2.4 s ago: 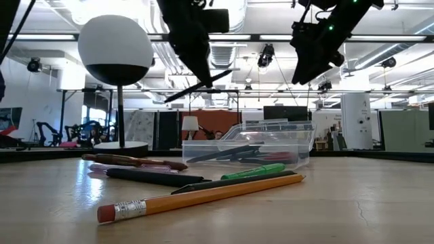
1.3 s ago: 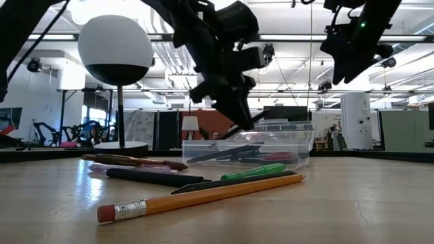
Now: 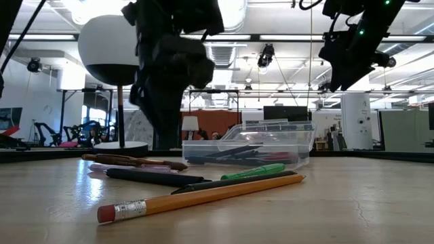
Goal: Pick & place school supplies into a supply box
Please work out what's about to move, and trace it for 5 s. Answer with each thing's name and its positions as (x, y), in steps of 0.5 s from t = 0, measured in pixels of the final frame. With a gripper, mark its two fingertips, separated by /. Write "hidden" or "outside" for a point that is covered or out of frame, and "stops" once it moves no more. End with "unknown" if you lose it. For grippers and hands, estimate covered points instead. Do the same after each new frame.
brown pen: (134, 162) (132, 162) (134, 156) (170, 109) (241, 110) (243, 152) stops
lilac pen: (133, 169) (133, 169) (133, 169) (133, 169) (133, 169) (133, 169) (133, 169) (133, 169) (134, 169) (197, 118) (238, 122)
robot's left gripper: (165, 141)/(171, 137) (143, 169)/(149, 166) (143, 177)/(143, 177) (178, 116)/(177, 116) (247, 117)/(246, 117) (247, 124)/(245, 124) (168, 126)/(153, 123) (128, 166)/(110, 166) (116, 179)/(114, 179) (184, 123)/(184, 123) (232, 133)/(232, 134)

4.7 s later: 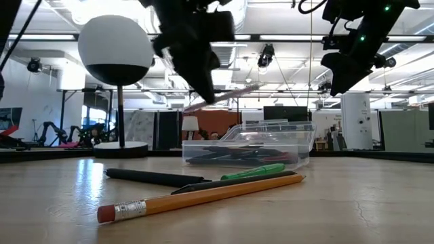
black pen: (224, 161) (224, 161) (224, 161) (224, 161) (224, 161) (225, 161) (232, 160) (239, 159) stops
brown pen: (243, 154) (243, 154) (243, 154) (243, 154) (243, 154) (244, 154) (248, 154) (252, 154) stops
lilac pen: (222, 98) (249, 138) (245, 157) (244, 159) (243, 160) (244, 161) (255, 161) (266, 161) stops
thick black pen: (157, 178) (157, 178) (157, 178) (158, 177) (159, 177) (168, 170) (207, 133) (247, 97) (250, 125) (251, 143) (247, 148)
green pen: (254, 172) (254, 172) (254, 172) (254, 172) (254, 172) (258, 172) (280, 168) (301, 165) (301, 165) (304, 156) (313, 134)
clear plastic supply box: (248, 146) (248, 146) (248, 146) (248, 146) (248, 146) (249, 146) (254, 146) (260, 146) stops
robot's left gripper: (214, 106)/(213, 106) (237, 133)/(236, 133) (212, 97)/(204, 91) (167, 146)/(147, 144) (149, 181)/(130, 185) (145, 186)/(142, 187) (208, 113)/(207, 113) (240, 104)/(240, 103) (244, 136)/(245, 136) (235, 108)/(236, 106) (189, 105)/(190, 104)
robot's right gripper: (333, 96)/(340, 93) (336, 97)/(343, 94) (337, 98)/(343, 95) (337, 99)/(342, 96) (337, 99)/(343, 96) (337, 98)/(343, 96) (337, 98)/(343, 96) (363, 107)/(362, 109) (380, 113)/(371, 120) (351, 145)/(341, 146) (342, 181)/(337, 179)

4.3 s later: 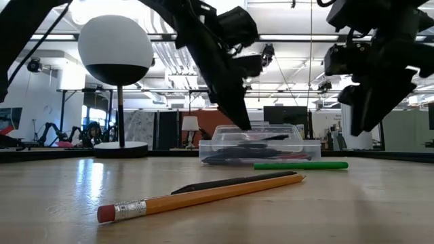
thick black pen: (252, 142) (249, 146) (245, 150) stops
green pen: (301, 165) (309, 143) (318, 121) (316, 115) (298, 134) (280, 153) stops
yellow pencil: (201, 196) (201, 196) (201, 196) (201, 196) (201, 196) (201, 196) (201, 196) (201, 196) (197, 197) (199, 188) (210, 182)
robot's left gripper: (246, 129)/(249, 129) (207, 108)/(208, 107) (157, 107)/(158, 104) (138, 119)/(140, 114) (133, 112)/(134, 103) (121, 124)/(121, 116) (92, 118)/(83, 106) (87, 118)/(76, 107) stops
robot's right gripper: (366, 131)/(356, 135) (340, 169)/(332, 167) (347, 166)/(346, 166) (319, 98)/(319, 99) (301, 107)/(292, 112) (317, 106)/(292, 112) (258, 139)/(245, 142) (259, 154)/(247, 154) (269, 173)/(257, 171) (266, 179)/(257, 176) (264, 174)/(258, 174)

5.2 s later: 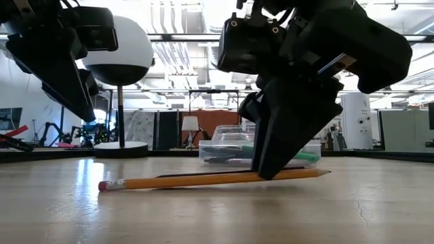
slim black pen: (230, 174) (237, 176) (240, 177) (238, 162) (275, 100) (269, 127) (264, 148) stops
yellow pencil: (214, 179) (222, 182) (229, 184) (229, 184) (229, 184) (229, 184) (229, 184) (228, 184) (224, 184) (221, 182) (223, 181)
robot's left gripper: (90, 118)/(83, 106) (90, 118)/(83, 106) (89, 120)/(82, 108) (89, 120)/(82, 108) (100, 116)/(95, 104) (116, 100)/(113, 85) (165, 115)/(160, 103) (194, 184)/(193, 189) (184, 198)/(184, 199) (193, 177)/(193, 177) (203, 159)/(203, 159)
robot's right gripper: (265, 175)/(260, 175) (266, 175)/(263, 175) (268, 183)/(262, 181) (263, 172)/(263, 172) (264, 99)/(264, 99) (274, 130)/(277, 129) (309, 100)/(312, 102) (384, 88)/(375, 93) (419, 76)/(403, 84) (421, 77)/(405, 84) outside/(419, 109)

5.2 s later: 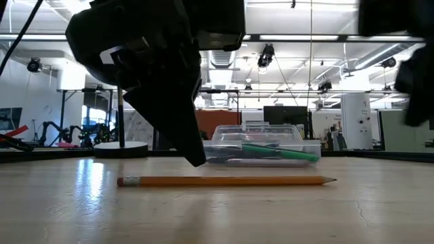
yellow pencil: (226, 181) (226, 181) (226, 181) (226, 181) (226, 181) (226, 181) (229, 161) (229, 163) (217, 106) (235, 103) (255, 130)
robot's left gripper: (201, 159)/(201, 159) (188, 163)/(188, 163) (173, 164)/(168, 168) (171, 177)/(167, 184) (170, 182)/(166, 189) (171, 182)/(167, 189) (172, 183)/(167, 190) (170, 186)/(170, 186) (176, 136)/(176, 136) (221, 111)/(221, 111) (231, 138)/(231, 138)
robot's right gripper: (427, 94)/(414, 122) (356, 129)/(356, 130) (341, 150)/(341, 150) (337, 154)/(337, 154) (325, 158)/(325, 158) (328, 173)/(328, 173) (326, 181)/(326, 181) (326, 183)/(326, 183) (333, 104)/(333, 104) (349, 52)/(349, 52) (354, 57)/(354, 57)

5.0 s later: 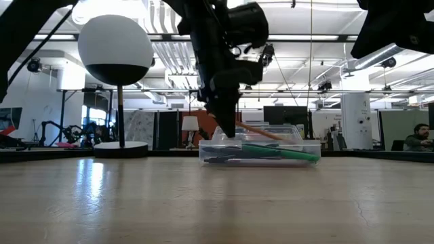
yellow pencil: (255, 130) (262, 150) (262, 150) (262, 150) (262, 150) (261, 150) (260, 150) (258, 150) stops
robot's left gripper: (231, 138)/(231, 138) (218, 130)/(222, 131) (220, 112)/(221, 111) (250, 141)/(251, 140) (241, 155)/(241, 155) (232, 163)/(233, 163) (232, 162)/(233, 162) (233, 162)/(234, 162) (234, 161)/(234, 161) (241, 153)/(242, 153) (231, 166)/(231, 166)
robot's right gripper: (354, 57)/(354, 57) (362, 63)/(362, 63) (318, 94)/(318, 94) (293, 120)/(293, 120) (270, 135)/(270, 135) (277, 145)/(277, 145) (276, 140)/(276, 140) (275, 120)/(275, 120) (277, 118)/(277, 118) (287, 138)/(287, 138) (282, 137)/(282, 137)

